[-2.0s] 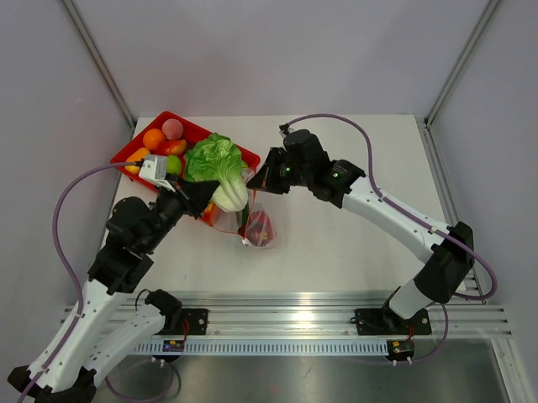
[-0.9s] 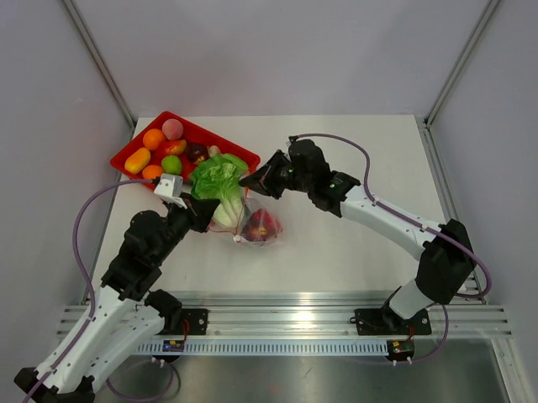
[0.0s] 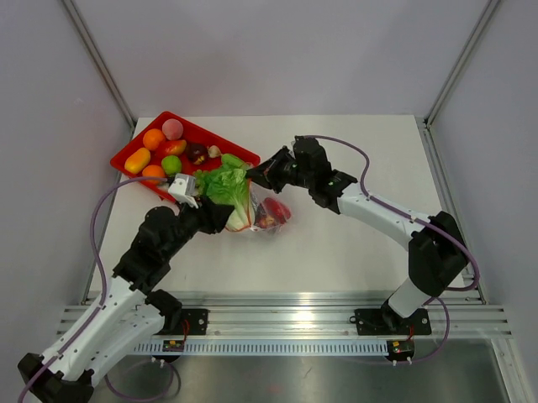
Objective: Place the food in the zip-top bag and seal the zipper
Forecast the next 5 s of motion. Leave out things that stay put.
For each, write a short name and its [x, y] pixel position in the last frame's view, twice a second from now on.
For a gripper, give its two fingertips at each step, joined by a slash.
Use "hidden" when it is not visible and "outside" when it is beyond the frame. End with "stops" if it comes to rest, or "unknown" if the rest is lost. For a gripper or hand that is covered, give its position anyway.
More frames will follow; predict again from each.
green and white lettuce: [229, 196] [231, 194] [233, 194] [253, 196] [251, 195] [252, 196] [244, 201] [227, 205] stops
clear bag with orange zipper: [261, 209] [269, 204] [270, 203] [276, 198] [265, 197] [266, 198] [259, 203] [251, 214] stops
red bell pepper: [277, 210] [281, 202] [281, 199] [294, 193] [278, 187] [279, 188] [272, 196] [269, 212] [271, 210] [270, 212] [274, 208]
dark red apple: [266, 219] [268, 215] [270, 213] [293, 202] [282, 194] [283, 196] [273, 206] [255, 225] [257, 225] [254, 227] [260, 225]
dark green cucumber: [254, 206] [259, 199] [260, 199] hidden hidden hidden hidden hidden [251, 217] stops
robot's left gripper: [221, 203]/[233, 206] [219, 206]/[245, 212] [222, 203]/[226, 204] [244, 203]/[245, 203] [246, 196]/[247, 196] [254, 200]/[255, 200] [234, 208]/[259, 217] [227, 219]/[228, 219] [196, 224]/[201, 223] [199, 230]/[207, 227] [202, 230]/[211, 226]
robot's right gripper: [244, 175]/[244, 175] [245, 171]/[245, 171] [244, 169]/[244, 169] [241, 171]/[241, 171] [228, 176]/[228, 176] [231, 181]/[231, 181] [227, 183]/[227, 183] stops

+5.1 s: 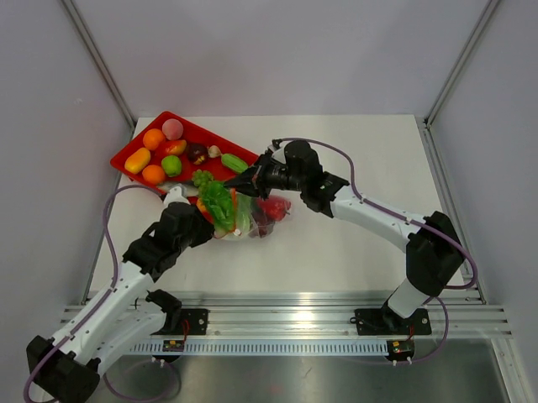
green and white lettuce: [225, 207] [242, 198] [269, 202] [277, 195] [277, 193] [277, 193] [285, 173] [285, 197] [283, 196] [285, 203] [287, 194]
clear bag with orange zipper: [250, 215] [245, 209] [270, 208] [278, 202] [277, 200] [277, 200] [285, 179] [289, 203] [284, 202] [288, 208] [290, 200]
red bell pepper: [275, 207] [258, 230] [288, 227] [290, 229] [290, 228] [289, 228] [300, 208] [304, 222] [297, 221] [305, 224] [307, 220]
dark red apple: [261, 225] [236, 230] [265, 231] [269, 227] [269, 227] [269, 228] [275, 209] [283, 231] [277, 230] [284, 238] [284, 233]
robot's left gripper: [208, 228]/[213, 226] [218, 198]/[218, 198] [244, 205]/[245, 205] [248, 193]/[249, 193] [252, 191]/[252, 191] [253, 192]/[253, 192] [257, 167]/[257, 167] [267, 172]/[267, 172] [267, 198]/[267, 198] [269, 193]/[270, 193] [264, 184]/[264, 184]
robot's right gripper: [225, 185]/[225, 185] [265, 182]/[265, 182] [296, 191]/[296, 191] [292, 177]/[297, 178] [300, 187]/[316, 188] [300, 185]/[300, 185] [310, 167]/[310, 167] [294, 171]/[294, 171] [294, 197]/[294, 197] [300, 191]/[300, 191] [305, 176]/[305, 176]

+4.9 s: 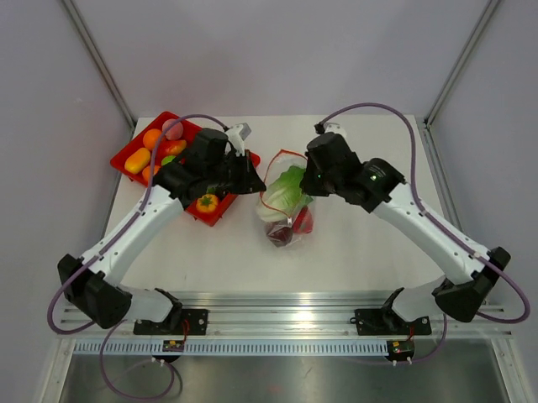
green and white lettuce: [283, 194] [289, 196] [283, 205] [284, 212] [285, 214] [284, 204] [281, 201] [278, 201] [277, 201] [276, 202] [288, 216]
clear bag with orange zipper: [286, 200] [291, 203] [286, 208] [289, 211] [290, 213] [287, 206] [283, 204] [280, 204] [279, 204] [280, 207] [294, 222]
red bell pepper: [302, 220] [309, 222] [300, 219] [301, 210] [302, 211] [297, 222] [292, 227] [289, 227] [289, 228] [288, 231] [313, 243]
dark red apple: [279, 233] [286, 234] [289, 231] [306, 224] [307, 228] [303, 229] [296, 231] [291, 234] [292, 234] [289, 238] [304, 254]
dark green cucumber: hidden hidden hidden hidden hidden [272, 221] hidden hidden hidden hidden [290, 247]
robot's left gripper: [265, 187]/[265, 187] [267, 192]/[267, 192] [274, 193]/[274, 193] [288, 206]/[288, 206] [287, 206]/[287, 206] [283, 199]/[283, 199] [277, 199]/[277, 199] [270, 208]/[270, 208] [269, 208]/[269, 208] [251, 183]/[271, 195] [268, 194]/[274, 222]
robot's right gripper: [303, 184]/[303, 184] [302, 184]/[302, 184] [288, 185]/[288, 185] [281, 188]/[281, 188] [281, 191]/[281, 191] [292, 190]/[316, 187] [315, 222]/[335, 214] [299, 224]/[315, 214] [295, 214]/[295, 214] [295, 209]/[295, 209] [301, 214]/[301, 214]

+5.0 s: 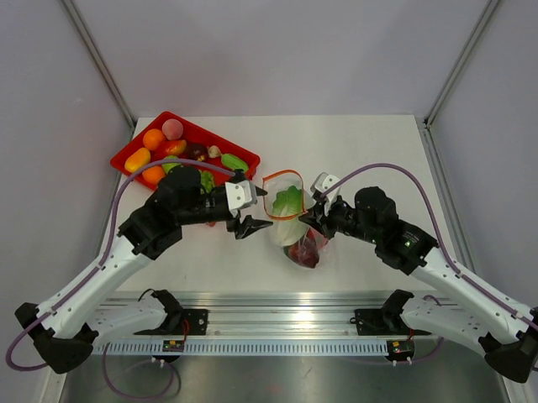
green and white lettuce: [288, 216] [290, 223] [291, 218] [285, 218] [283, 219] [282, 219] [280, 221] [280, 225] [283, 228] [283, 230] [282, 234]
clear bag with orange zipper: [294, 222] [299, 229] [299, 224] [296, 223] [296, 223] [294, 224] [292, 225] [291, 228] [292, 231] [292, 235] [287, 236]
red bell pepper: [313, 243] [316, 246] [314, 239] [310, 231] [309, 231] [308, 232] [306, 233] [306, 235] [311, 238] stops
dark red apple: [304, 254] [307, 260] [308, 252] [314, 239] [313, 239] [311, 240] [309, 241] [309, 244] [311, 251] [311, 253] [319, 246]
robot's left gripper: [268, 195]/[274, 222] [289, 222]/[289, 227] [290, 211]/[290, 211] [290, 207]/[290, 207] [290, 207]/[290, 207] [290, 207]/[290, 208] [289, 208]/[289, 209] [274, 195]/[288, 219] [295, 199]/[298, 220] [297, 204]/[298, 219] [299, 211]/[300, 211]
robot's right gripper: [301, 214]/[301, 214] [302, 219]/[302, 219] [309, 215]/[319, 202] [299, 219]/[312, 206] [299, 210]/[309, 198] [293, 205]/[298, 196] [295, 200]/[295, 200] [296, 202]/[296, 202] [298, 207]/[298, 207] [299, 210]/[299, 210] [300, 212]/[300, 212]

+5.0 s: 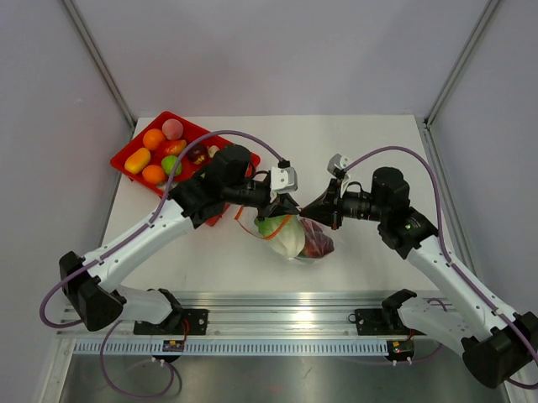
green and white lettuce: [282, 234] [285, 240] [282, 240] [279, 240] [278, 238] [278, 235] [279, 234] [286, 229] [291, 231] [293, 237] [290, 236]
clear bag with orange zipper: [287, 236] [289, 238] [286, 239] [284, 240] [284, 240] [286, 239] [287, 237] [296, 231] [300, 231] [298, 234] [295, 233]
red bell pepper: [312, 236] [317, 236] [312, 238] [310, 241] [308, 244] [308, 243] [308, 242] [313, 240] [317, 237] [323, 233] [317, 233]
dark red apple: [319, 246] [325, 243] [318, 250] [313, 253] [311, 255] [308, 255] [313, 251] [317, 250] [324, 247] [332, 240] [325, 239]
dark green cucumber: [298, 254] [304, 254] [300, 259] [296, 261] [293, 262] [291, 261] [293, 257] [298, 252] [304, 252] [310, 253] [297, 254]
robot's left gripper: [300, 210]/[300, 211] [299, 216]/[299, 217] [297, 220]/[297, 221] [296, 219]/[297, 220] [297, 219]/[297, 219] [297, 215]/[297, 215] [297, 214]/[297, 215] [301, 209]/[301, 210] [299, 212]/[299, 213] [292, 218]/[292, 219] [284, 220]/[284, 220]
robot's right gripper: [300, 212]/[300, 212] [312, 196]/[312, 196] [304, 209]/[311, 198] [303, 226]/[307, 214] [291, 227]/[292, 224] [294, 220]/[294, 220] [292, 220]/[292, 220] [302, 212]/[302, 212] [306, 212]/[306, 212] [313, 209]/[313, 209] [315, 207]/[315, 207]

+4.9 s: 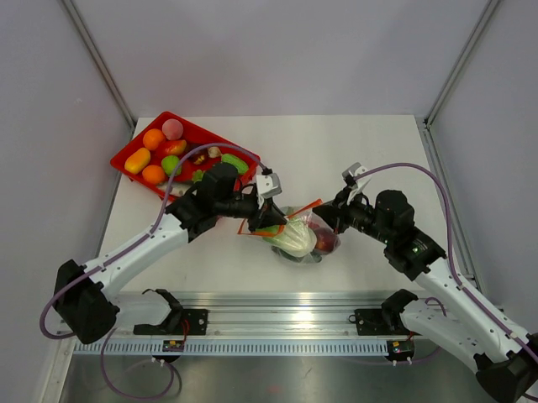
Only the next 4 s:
green and white lettuce: [290, 237] [289, 231] [299, 226] [303, 220] [303, 217] [316, 182] [312, 181] [307, 182] [304, 182]
clear bag with orange zipper: [295, 233] [293, 228] [301, 223] [307, 218] [305, 215] [321, 182] [318, 180] [314, 179] [311, 178]
red bell pepper: [318, 233] [314, 233] [318, 226] [323, 221] [320, 218] [321, 194] [320, 180] [318, 167] [317, 159]
dark red apple: [325, 240] [323, 233] [329, 225] [334, 220] [333, 217] [345, 186] [341, 181] [337, 178] [335, 175]
dark green cucumber: [298, 254] [291, 249] [298, 245] [303, 240] [300, 238] [317, 206] hidden hidden hidden
robot's left gripper: [286, 220]/[286, 220] [278, 221]/[278, 222] [272, 228]/[272, 229] [266, 234]/[266, 235] [265, 234]/[265, 235] [284, 179]/[284, 180] [263, 153]/[281, 169] [239, 181]/[259, 195] [204, 201]/[231, 210]
robot's right gripper: [315, 207]/[315, 207] [319, 200]/[319, 200] [329, 192]/[329, 192] [339, 186]/[339, 186] [337, 183]/[337, 183] [342, 156]/[342, 156] [346, 155]/[376, 153] [368, 180]/[398, 189] [375, 199]/[403, 214]

